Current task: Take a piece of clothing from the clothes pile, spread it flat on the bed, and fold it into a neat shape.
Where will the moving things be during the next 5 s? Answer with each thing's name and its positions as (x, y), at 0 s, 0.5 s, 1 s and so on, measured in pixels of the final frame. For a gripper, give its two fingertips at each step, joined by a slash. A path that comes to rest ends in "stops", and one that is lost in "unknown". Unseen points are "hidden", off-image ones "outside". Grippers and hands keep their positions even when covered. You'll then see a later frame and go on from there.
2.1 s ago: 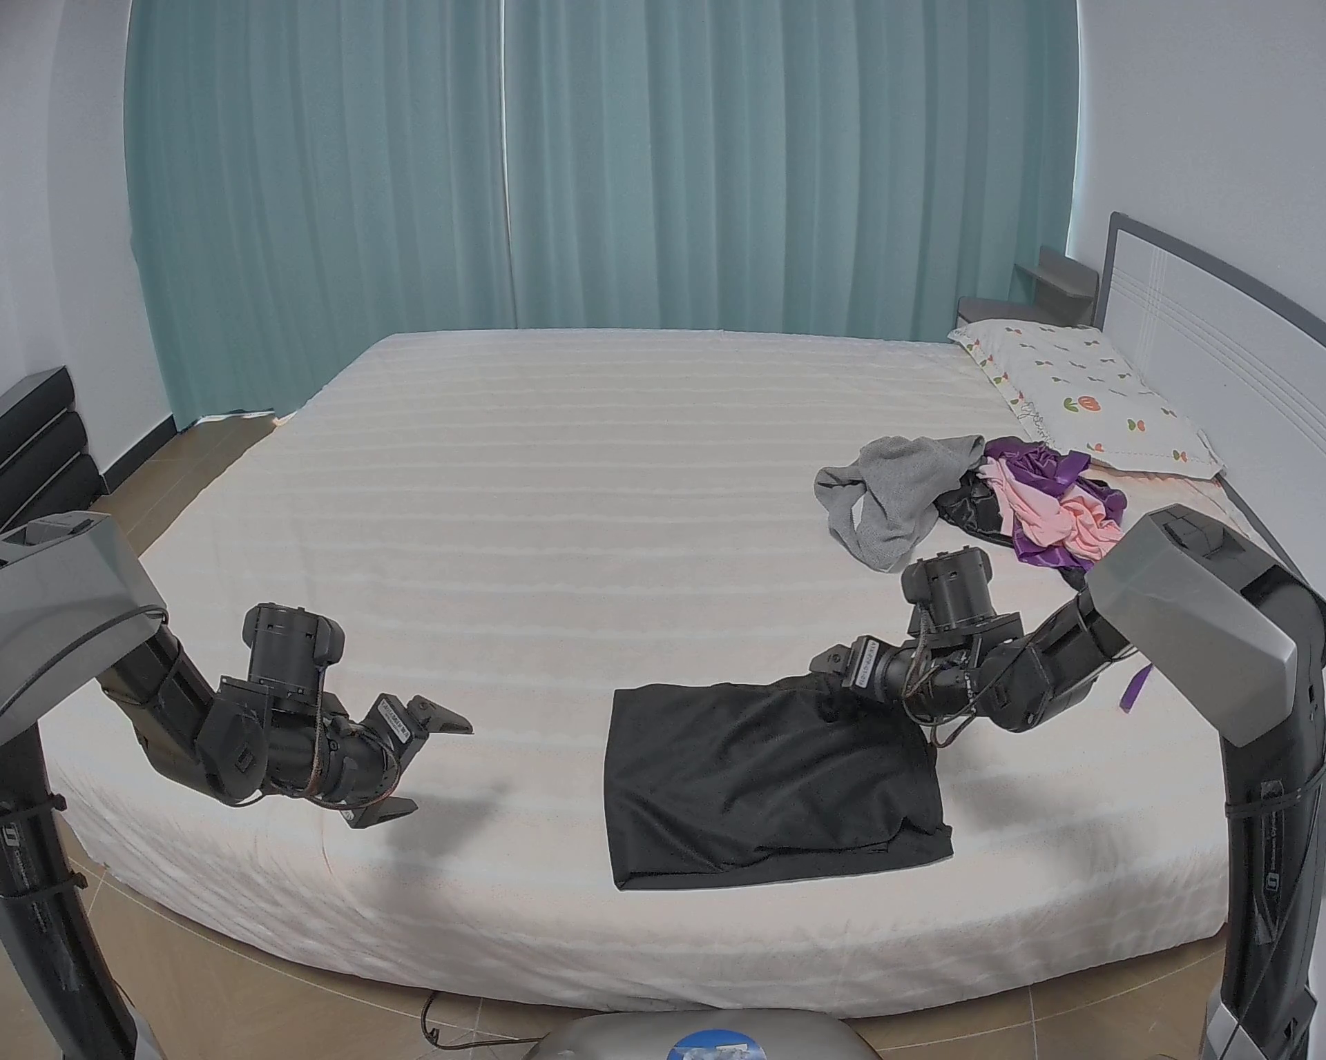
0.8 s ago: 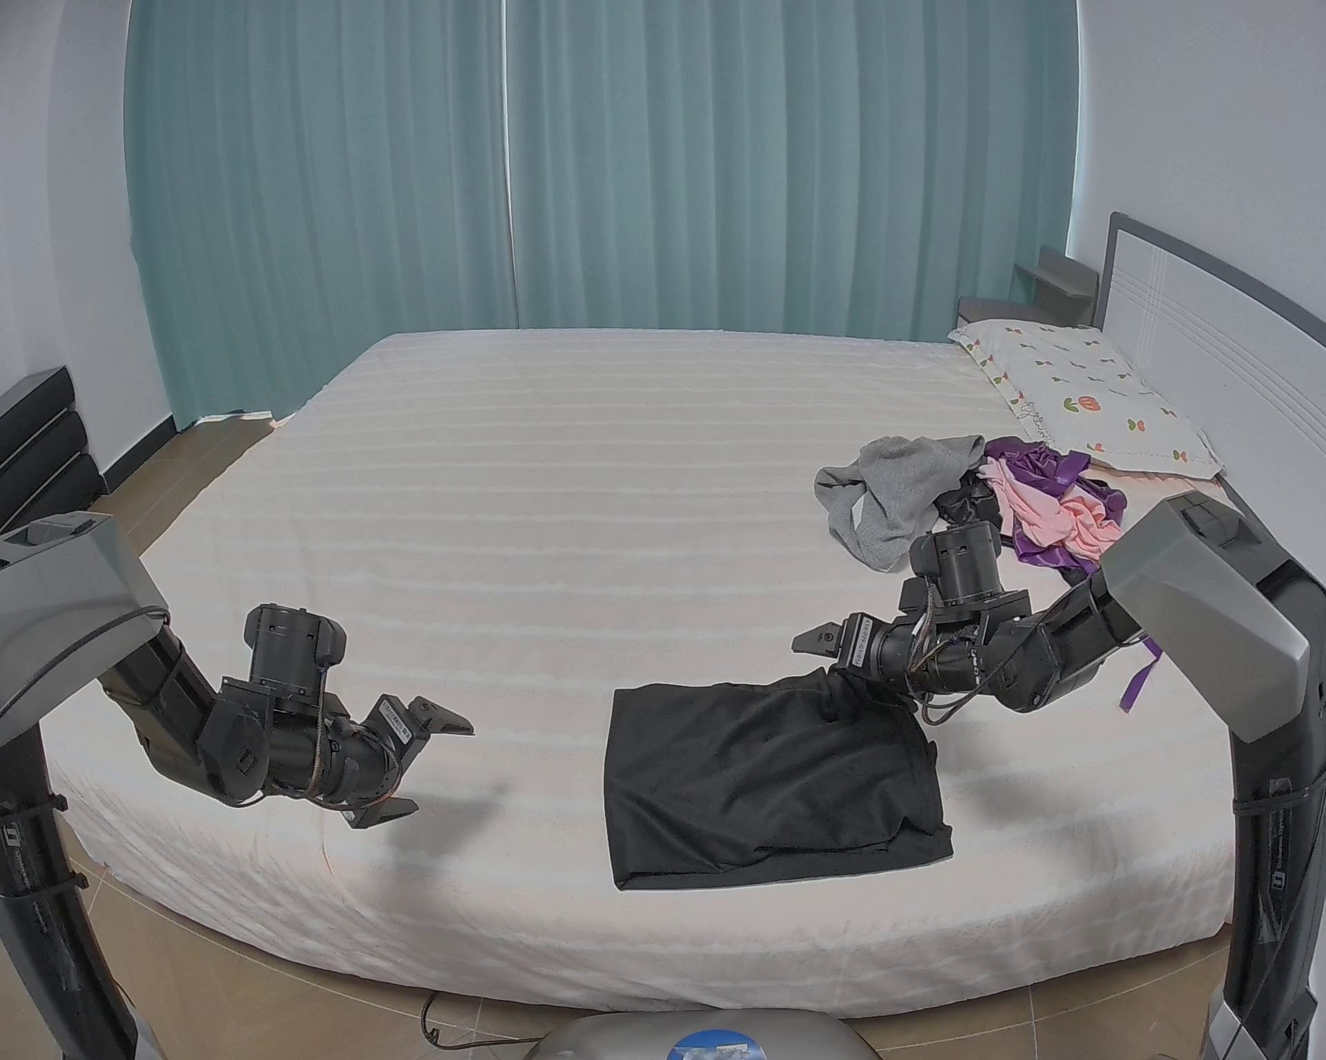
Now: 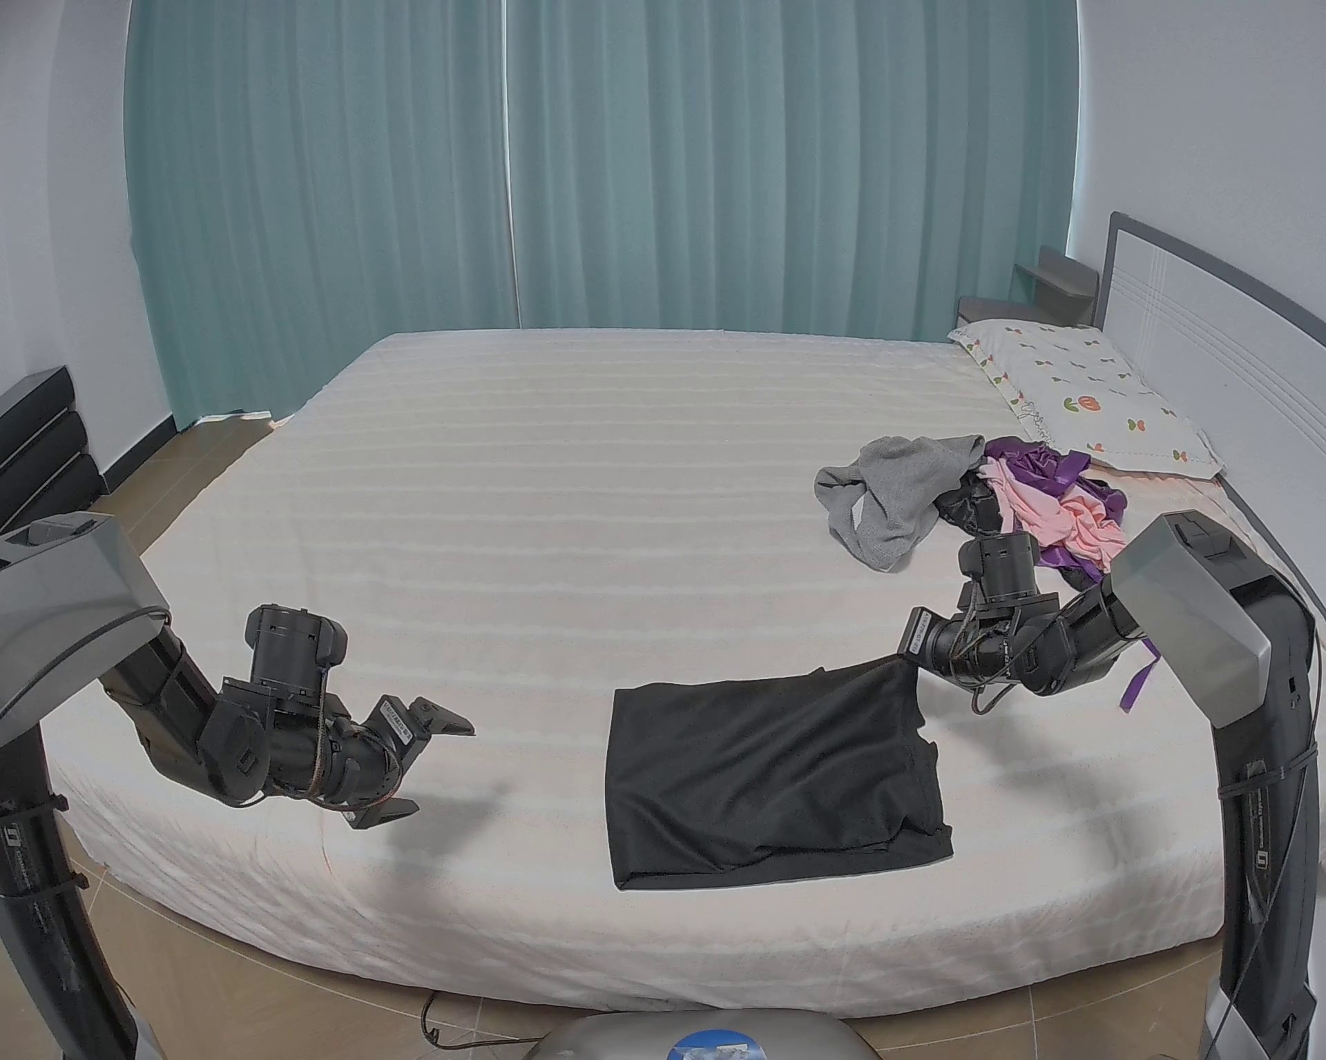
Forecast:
black folded garment: (771, 776) (771, 778) (771, 778) (771, 778) (771, 778) (771, 778) (777, 778) (781, 778) (781, 778) (762, 785) (738, 793)
robot's right gripper: (905, 656)/(909, 658) (891, 653)/(935, 677) (906, 703)/(962, 739) (895, 771)/(944, 793) (889, 792)/(940, 813) (916, 810)/(921, 812) (953, 810)/(956, 811) (969, 830)/(972, 830) (948, 819)/(1001, 830) (953, 768)/(1003, 792) (933, 741)/(978, 777)

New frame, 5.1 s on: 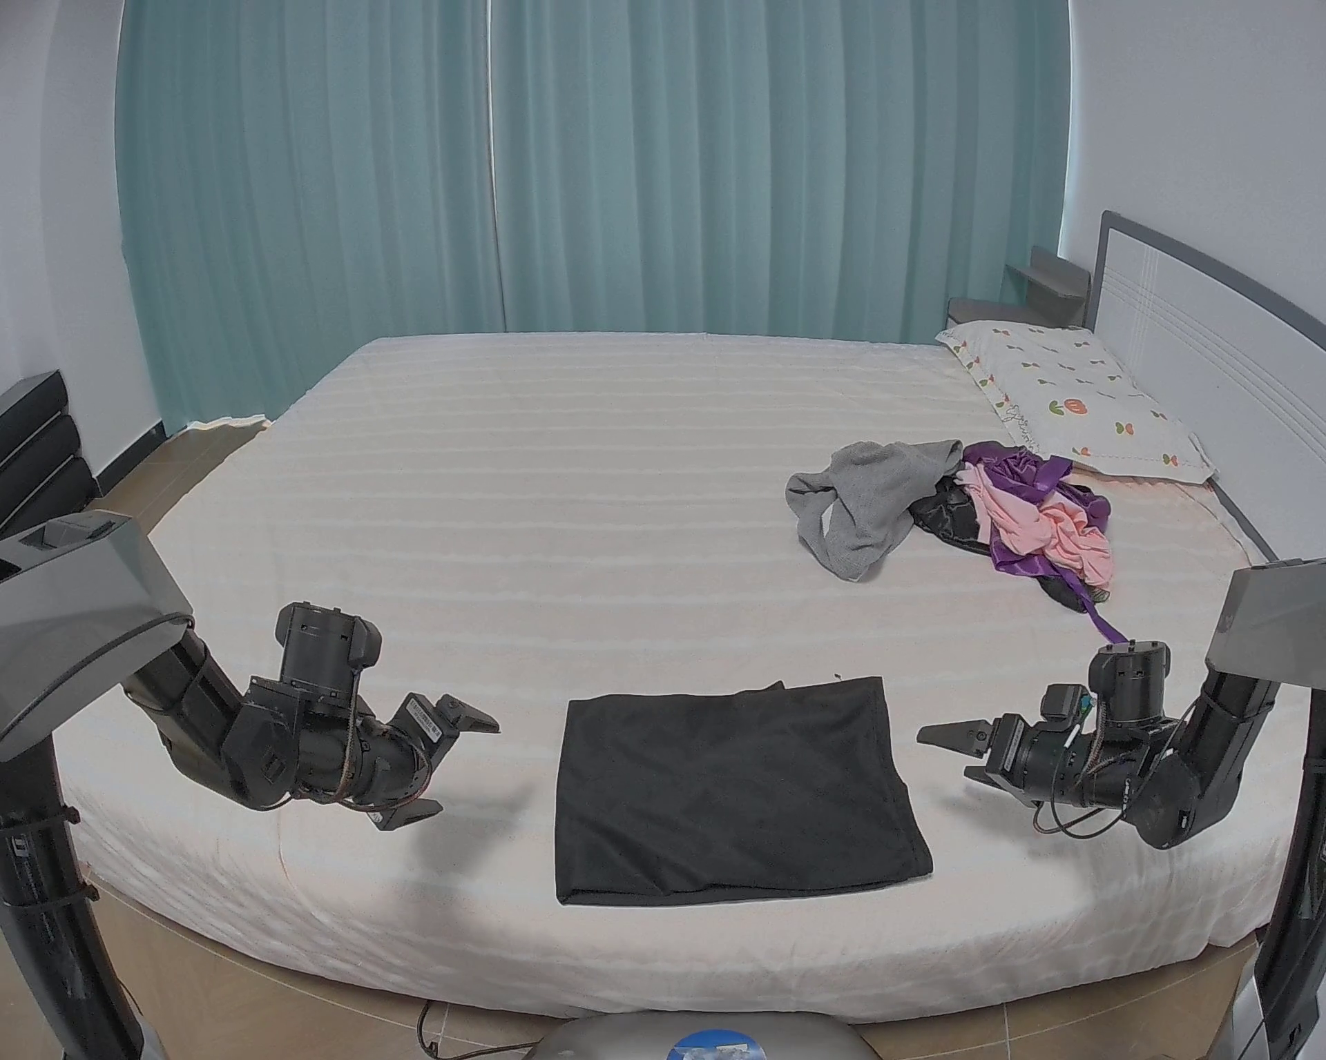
robot's left gripper: (439, 806)/(494, 730) (462, 805)/(522, 732) (476, 802)/(538, 732) (495, 768)/(559, 702) (533, 740)/(604, 688) (573, 723)/(578, 720) (563, 705)/(566, 702) (556, 714)/(573, 701) (520, 734)/(582, 674) (505, 753)/(557, 681) (499, 747)/(549, 673)
robot's right gripper: (921, 738)/(967, 774) (864, 705)/(915, 738) (851, 688)/(882, 710) (879, 693)/(882, 695) (885, 691)/(888, 693) (885, 693)/(888, 695) (886, 689)/(888, 692) (871, 691)/(892, 706) (874, 675)/(925, 713) (892, 808)/(947, 836) (889, 861)/(943, 879)

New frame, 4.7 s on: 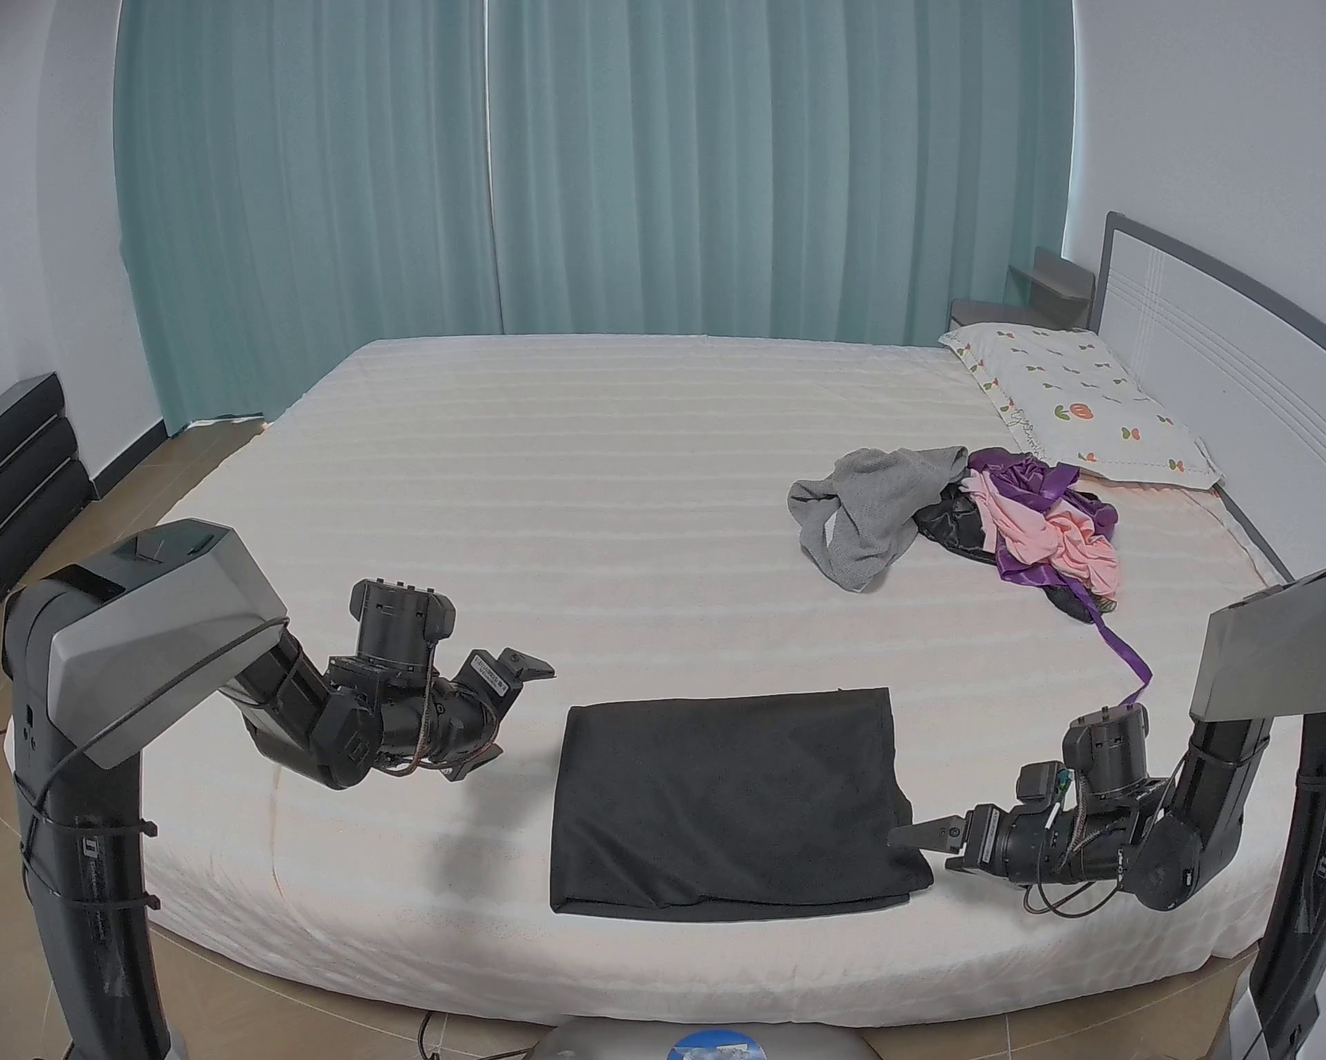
black folded garment: (731, 807) (731, 807) (733, 807) (738, 810) (738, 810) (738, 795) (729, 774) (711, 775) stops
robot's left gripper: (499, 750)/(550, 676) (499, 745)/(550, 671) (499, 744)/(549, 670) (500, 744)/(550, 670) (501, 746)/(552, 673) (503, 751)/(556, 677) (505, 752)/(559, 679) (502, 767)/(571, 717) (525, 766)/(597, 727) (532, 770)/(601, 734) (558, 753)/(563, 751)
robot's right gripper: (892, 839)/(948, 864) (908, 874)/(923, 878) (927, 880)/(930, 881) (934, 883)/(937, 884) (912, 881)/(958, 889) (923, 812)/(976, 838) (930, 784)/(980, 816) stops

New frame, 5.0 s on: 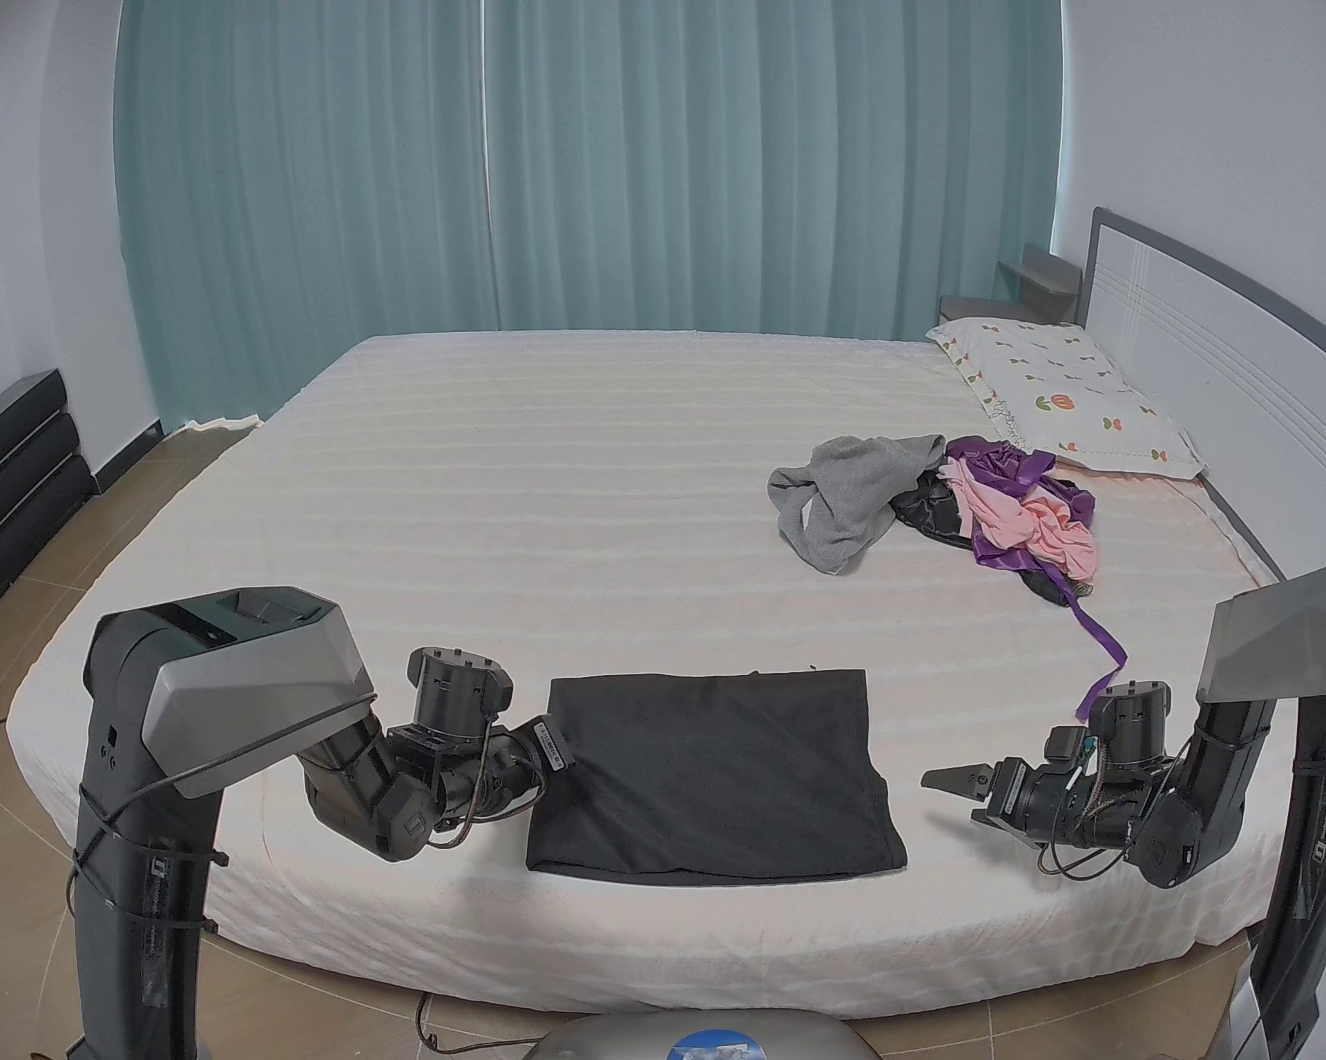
black folded garment: (711, 778) (709, 778) (707, 778) (710, 778) (707, 779) (698, 780) (698, 781) (694, 793) (677, 795) (663, 795) (661, 795)
robot's left gripper: (558, 753)/(563, 751) (552, 754)/(557, 752) (550, 756)/(554, 754) (543, 753)/(547, 750) (538, 754)/(542, 751) (530, 750)/(534, 748) (529, 751)/(534, 749) (528, 761)/(533, 758) (509, 765)/(513, 763) (492, 769)/(497, 767) (488, 775)/(494, 772)
robot's right gripper: (925, 782)/(974, 816) (922, 784)/(971, 818) (921, 787)/(970, 820) (921, 779)/(971, 813) (916, 768)/(965, 802) (912, 767)/(961, 801) (892, 761)/(945, 792) (879, 756)/(932, 789) stops

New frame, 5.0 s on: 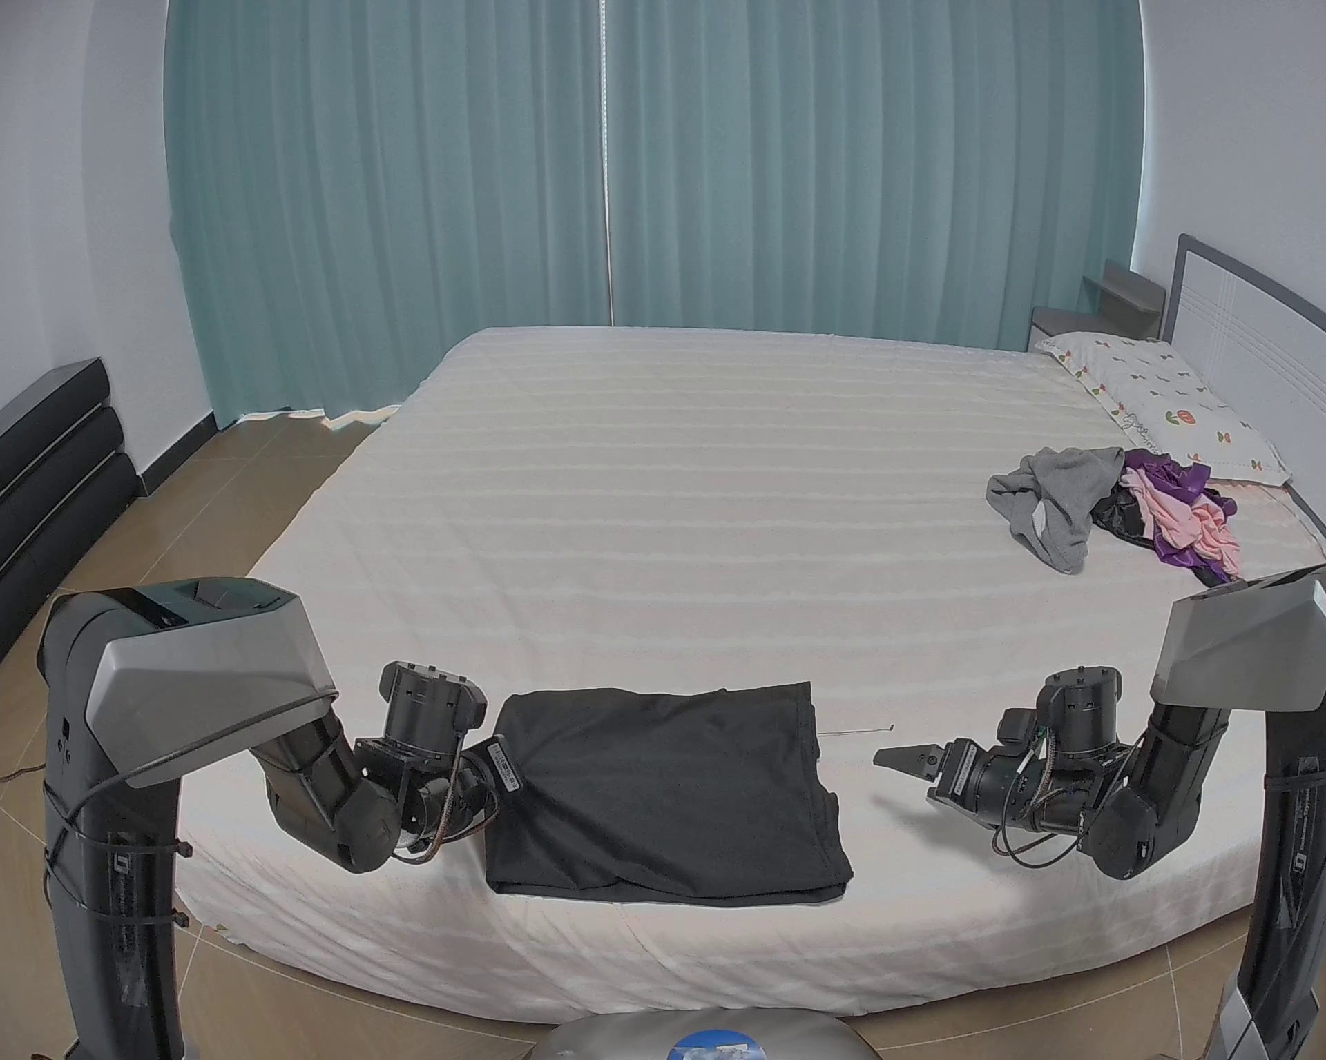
robot's left gripper: (488, 775)/(494, 772) (448, 783)/(527, 745) (443, 787)/(512, 734) (385, 742)/(456, 687) (239, 679)/(323, 626) (102, 731)/(181, 691) outside/(41, 787) outside (0, 838)/(77, 868) (54, 870)/(142, 921) (63, 883)/(152, 930)
robot's right gripper: (879, 760)/(932, 794) (880, 760)/(934, 795) (868, 769)/(923, 801) (903, 748)/(962, 778) (1049, 679)/(1109, 694) (1164, 791)/(1226, 769) (1235, 907)/(1298, 865) (1282, 885)/outside (1285, 852)/outside (1254, 882)/(1322, 834) (1250, 888)/(1320, 843)

